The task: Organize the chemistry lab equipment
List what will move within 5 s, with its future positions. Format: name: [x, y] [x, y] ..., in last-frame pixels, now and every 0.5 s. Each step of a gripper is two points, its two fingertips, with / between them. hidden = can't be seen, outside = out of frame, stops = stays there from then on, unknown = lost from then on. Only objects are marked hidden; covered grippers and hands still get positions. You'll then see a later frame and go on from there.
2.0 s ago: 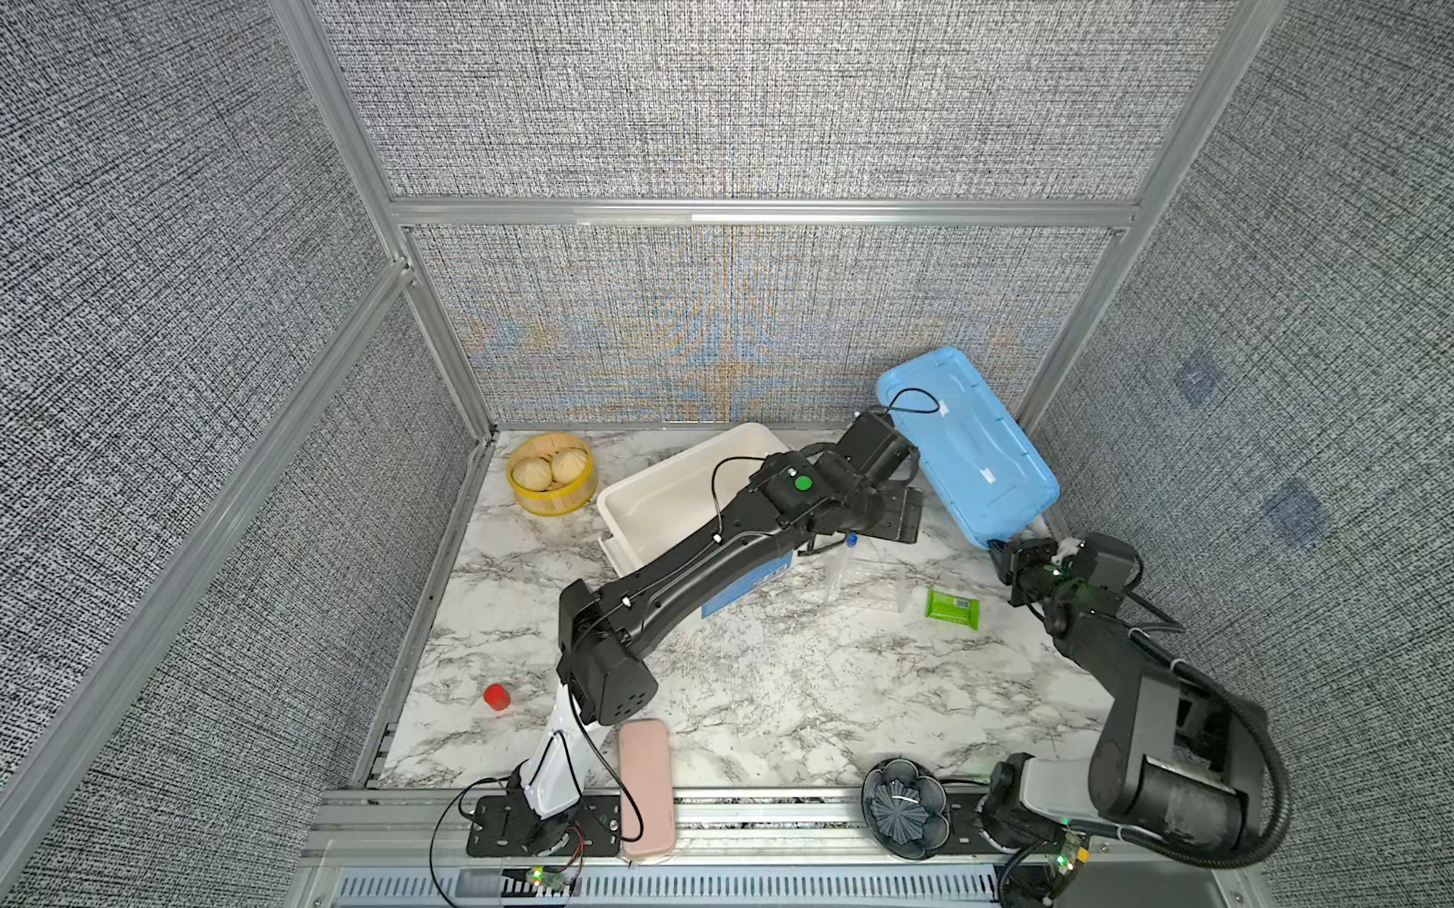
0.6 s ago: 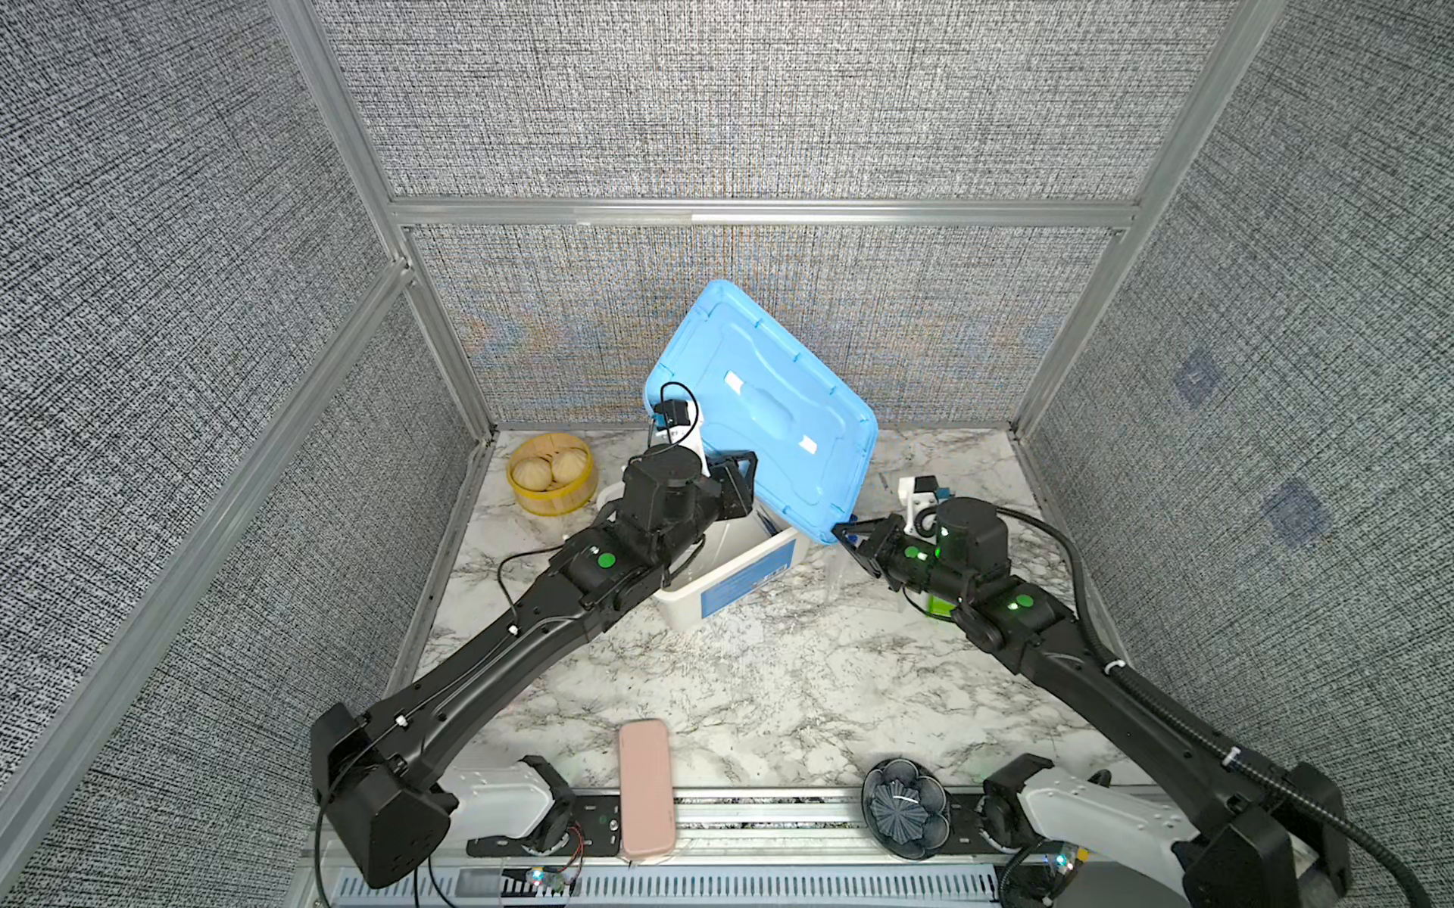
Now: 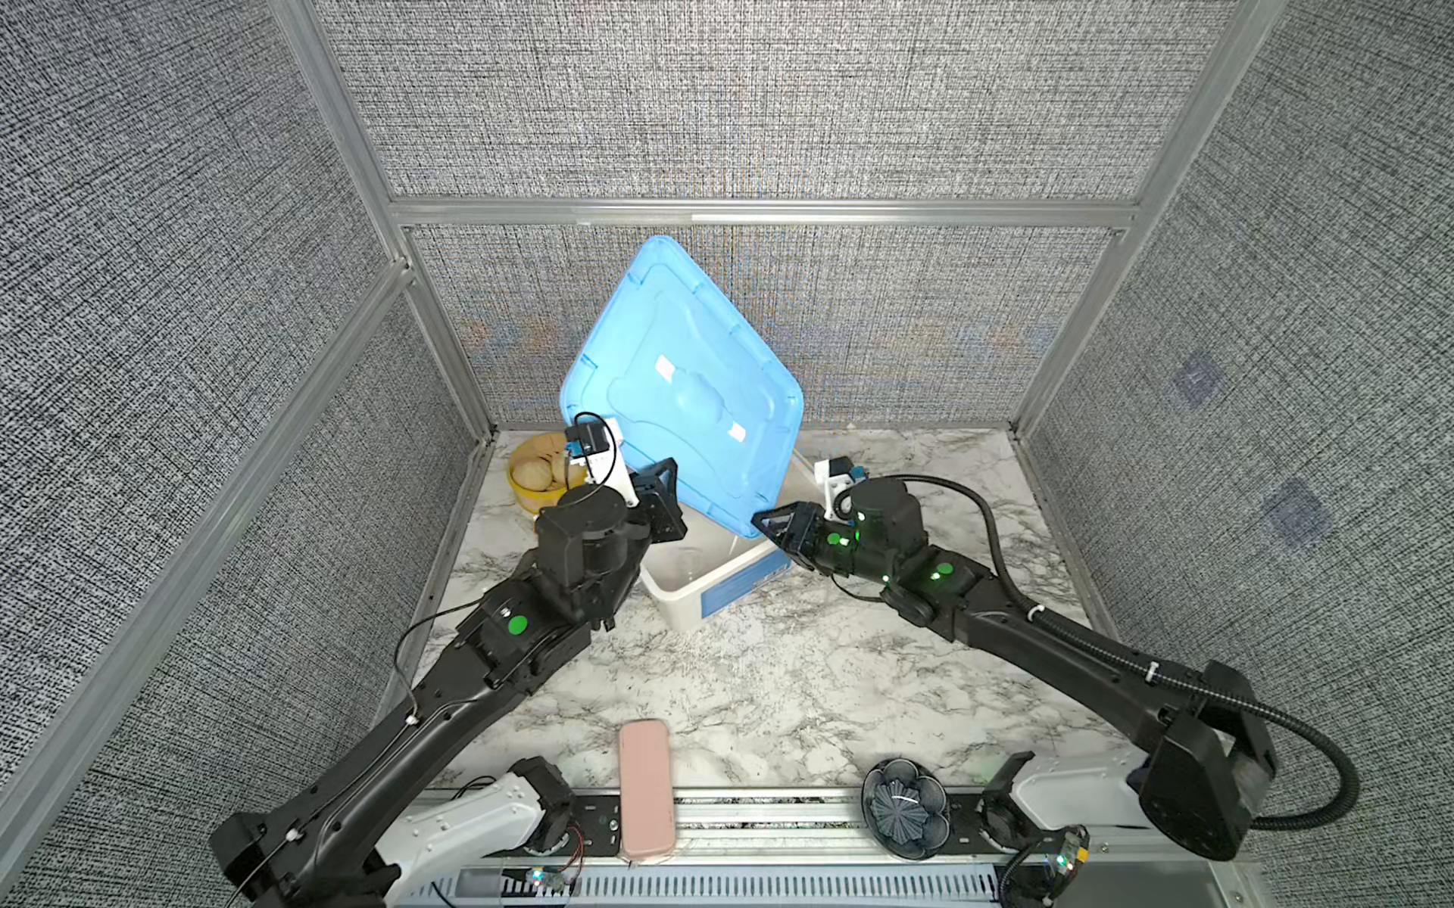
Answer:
blue plastic lid: [682, 386] [607, 381] [636, 419] [655, 443] [668, 459] [682, 474] [687, 483] stops
robot's left gripper: [660, 465]/[670, 463] [570, 461]/[584, 461] [586, 468]/[597, 474] [624, 457]/[631, 465] [650, 471]/[655, 480] [661, 478]/[665, 488] [676, 503]/[680, 518] [679, 513]/[684, 529] [692, 515]/[697, 539] [709, 504]/[717, 550] [689, 493]/[724, 553]
robot's right gripper: [755, 517]/[766, 526] [768, 518]/[789, 515] [771, 537]/[788, 496] [766, 515]/[783, 461] [768, 484]/[778, 438] [764, 471]/[766, 457] [791, 538]/[794, 498] [813, 588]/[824, 544] [830, 557]/[854, 518] [849, 527]/[881, 497] [817, 462]/[849, 446]

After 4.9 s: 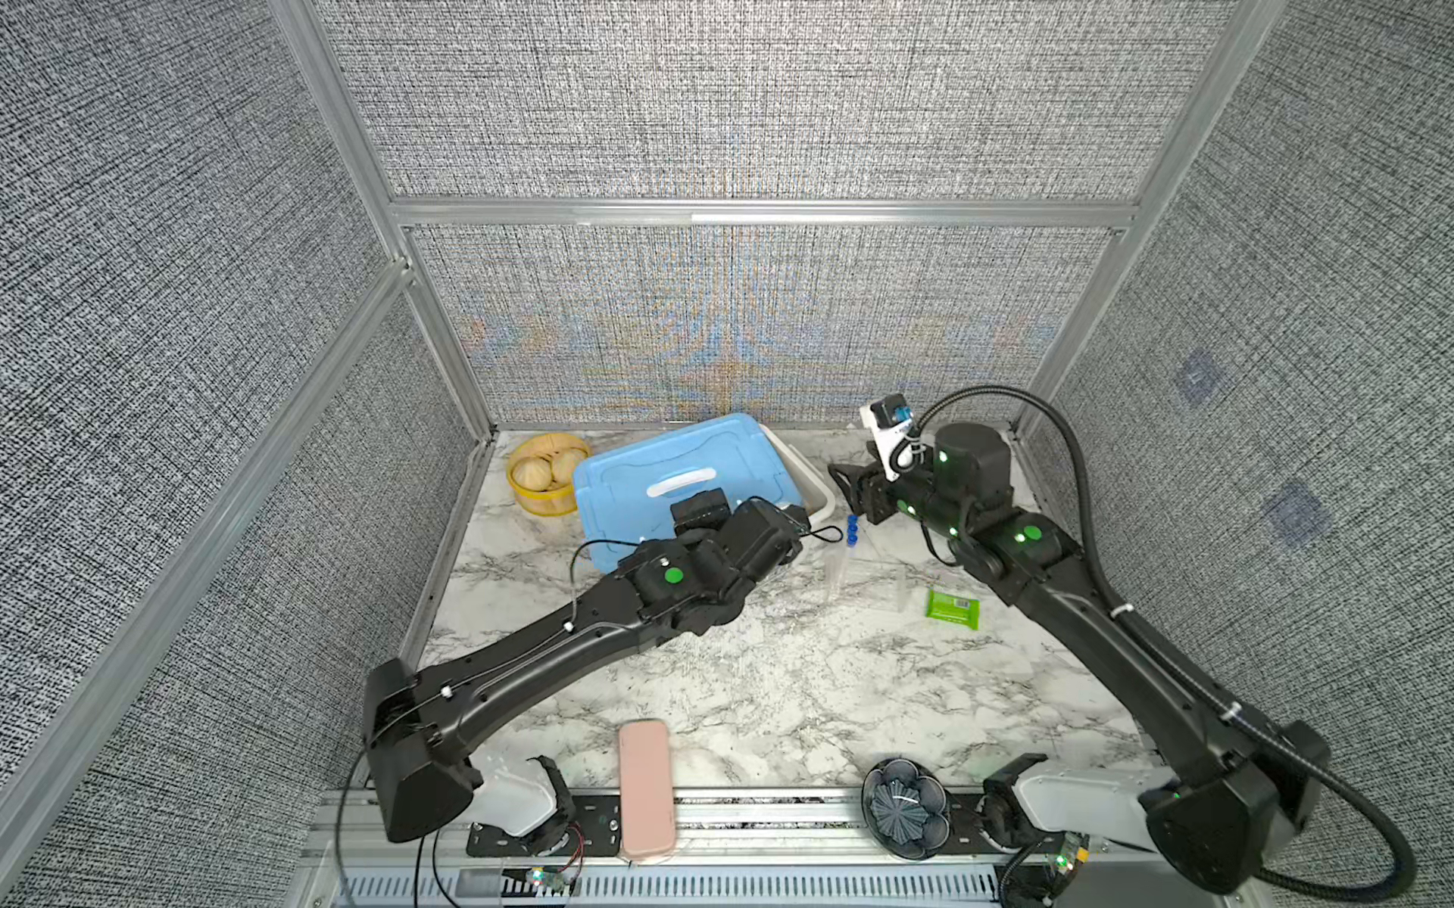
blue plastic lid: [686, 493] [686, 493] [686, 493] [692, 485] [692, 487] [690, 493] [688, 495] [689, 495] [691, 493] [702, 488] [718, 481]
robot's left gripper: [702, 494]/[725, 547] [589, 502]/[658, 516] [559, 555]/[614, 528] [595, 531]/[636, 506] [603, 527]/[639, 508] [641, 534]/[677, 519] [569, 527]/[622, 501] [585, 525]/[628, 504] [578, 528]/[622, 507] [599, 510]/[631, 496] [616, 513]/[646, 501]
robot's right gripper: [830, 468]/[864, 448] [780, 468]/[809, 459] [765, 480]/[796, 476] [764, 481]/[792, 479] [770, 472]/[796, 471] [789, 465]/[814, 462] [774, 472]/[802, 470] [768, 478]/[795, 479] [766, 479]/[792, 481] [765, 475]/[790, 478] [778, 454]/[803, 457]

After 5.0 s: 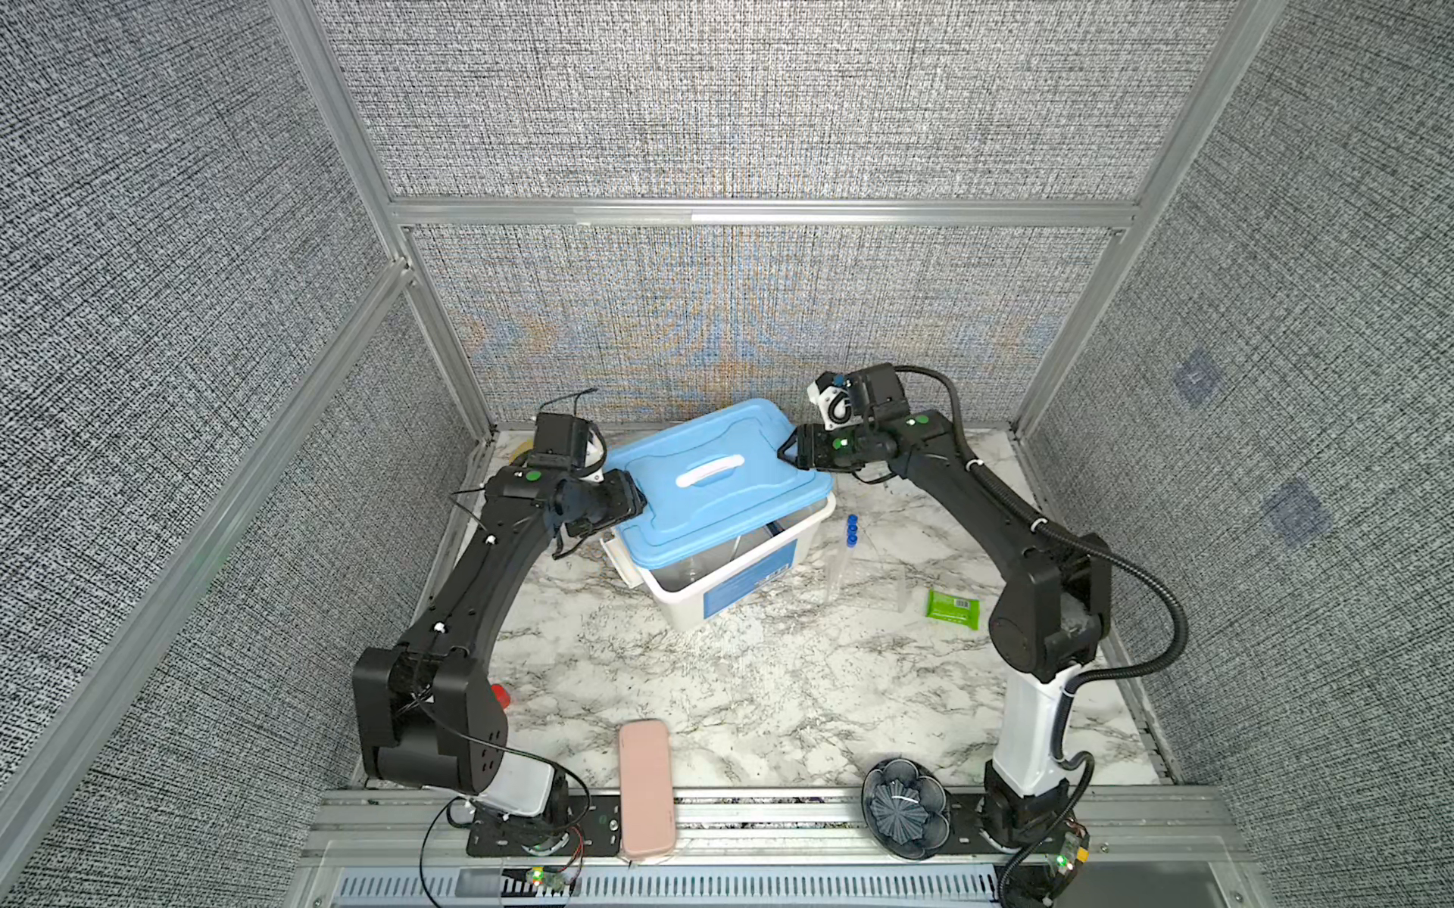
blue plastic lid: [718, 481] [724, 496] [721, 507] [715, 510] [687, 527] [675, 536] stops
white storage box: [716, 524] [716, 524] [716, 524] [711, 526] [686, 543] [675, 552] stops
robot's left gripper: [616, 513]/[646, 500] [629, 540]/[659, 528] [622, 550]/[652, 539] [610, 555]/[641, 544] [567, 545]/[601, 533] [536, 560]/[581, 540] [543, 586]/[592, 554] [559, 578]/[598, 549] [562, 578]/[598, 551] [562, 576]/[595, 550] [550, 586]/[591, 558]
robot's right gripper: [778, 454]/[803, 457] [784, 455]/[809, 454] [777, 464]/[802, 459] [769, 469]/[792, 461] [750, 491]/[773, 482] [757, 515]/[791, 503] [742, 510]/[780, 509] [748, 500]/[780, 502] [745, 513]/[776, 514] stops

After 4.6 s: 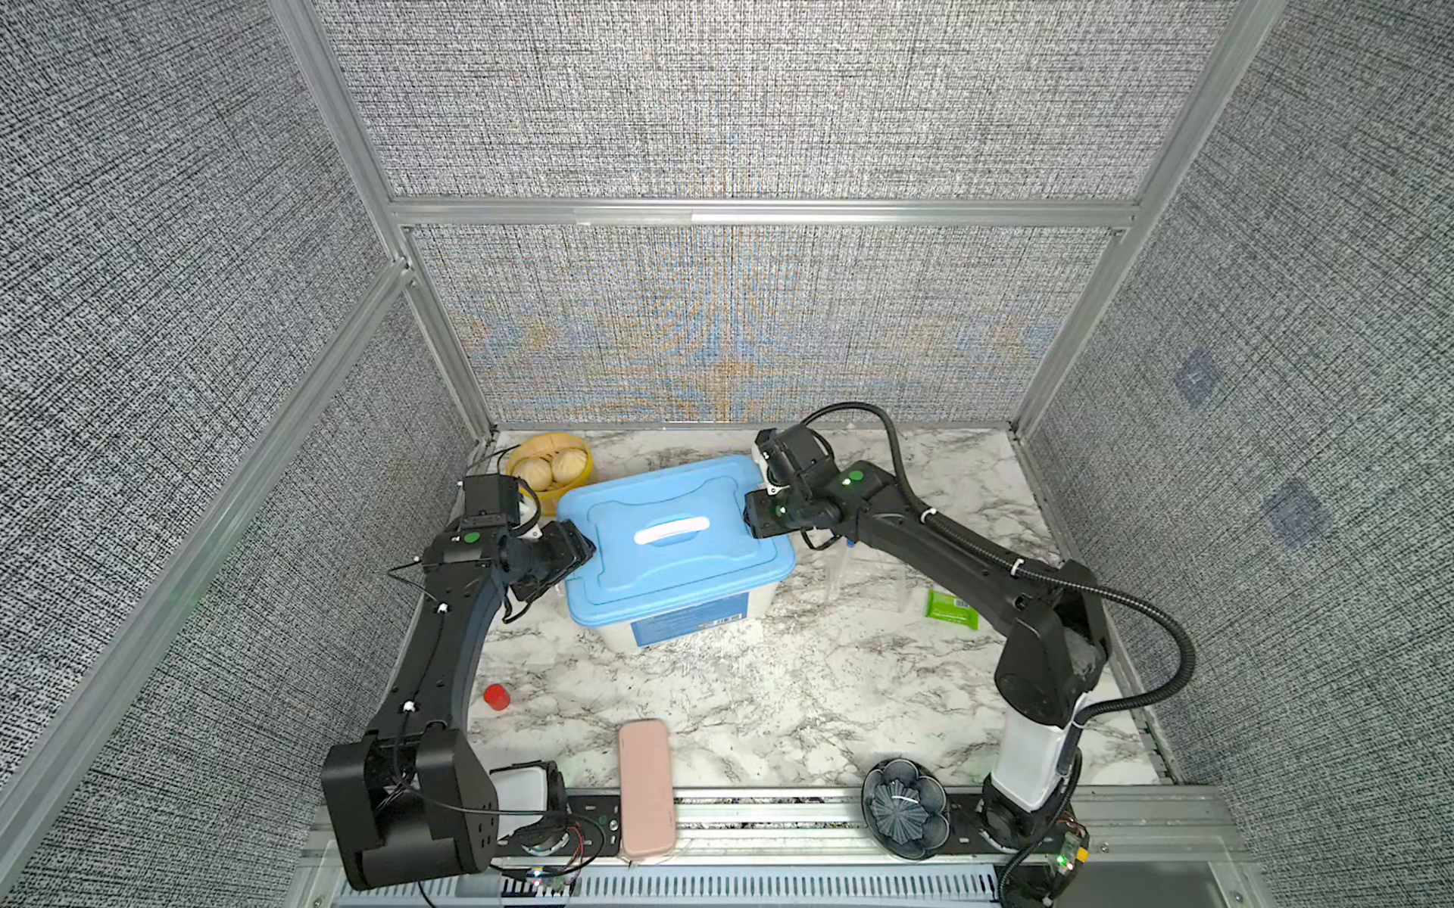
robot's left gripper: [561, 576]/[595, 550] [553, 586]/[590, 559] [560, 575]/[584, 560] [561, 569]/[580, 560] [560, 563]/[582, 557] [555, 550]/[594, 539] [491, 545]/[560, 521] [460, 581]/[531, 550] [533, 566]/[585, 534] [558, 554]/[603, 523] [583, 525]/[624, 498]
robot's right gripper: [744, 519]/[772, 512] [739, 518]/[766, 508] [739, 516]/[767, 507] [738, 516]/[765, 507] [738, 516]/[766, 506] [737, 514]/[773, 499] [752, 492]/[792, 474] [832, 492]/[882, 473] [866, 526]/[915, 514] [900, 539]/[951, 536] [903, 543]/[952, 542]

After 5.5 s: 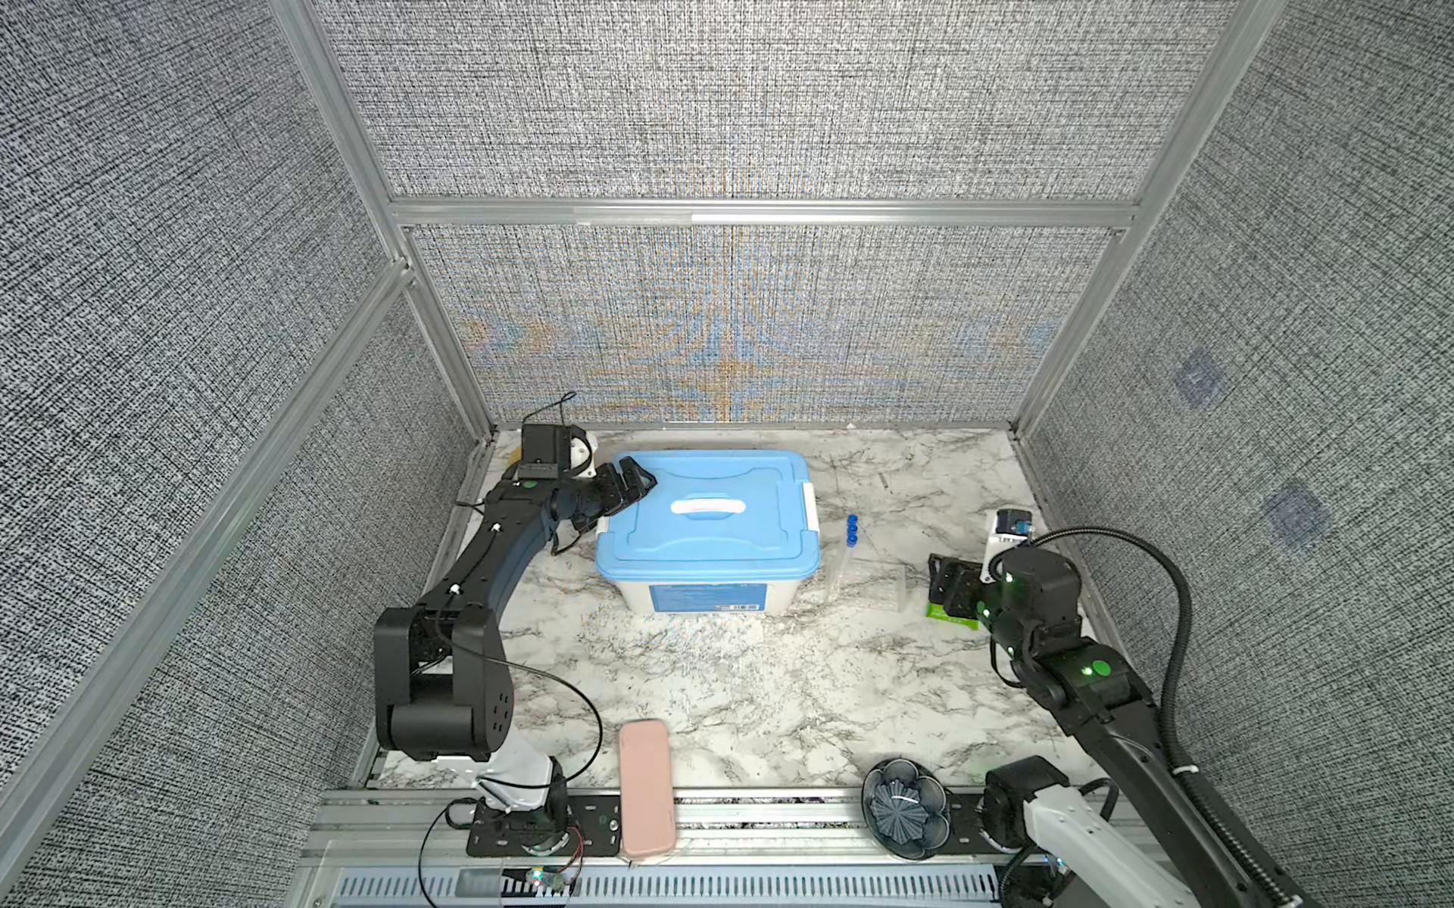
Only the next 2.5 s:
robot's left gripper: [612, 506]/[653, 481] [557, 508]/[606, 480] [513, 582]/[568, 559] [542, 562]/[597, 565] [547, 548]/[599, 551] [542, 542]/[595, 543]
robot's right gripper: [933, 557]/[983, 564] [935, 567]/[995, 576] [926, 583]/[984, 582] [913, 567]/[968, 562] [908, 543]/[961, 539] [908, 550]/[961, 546]

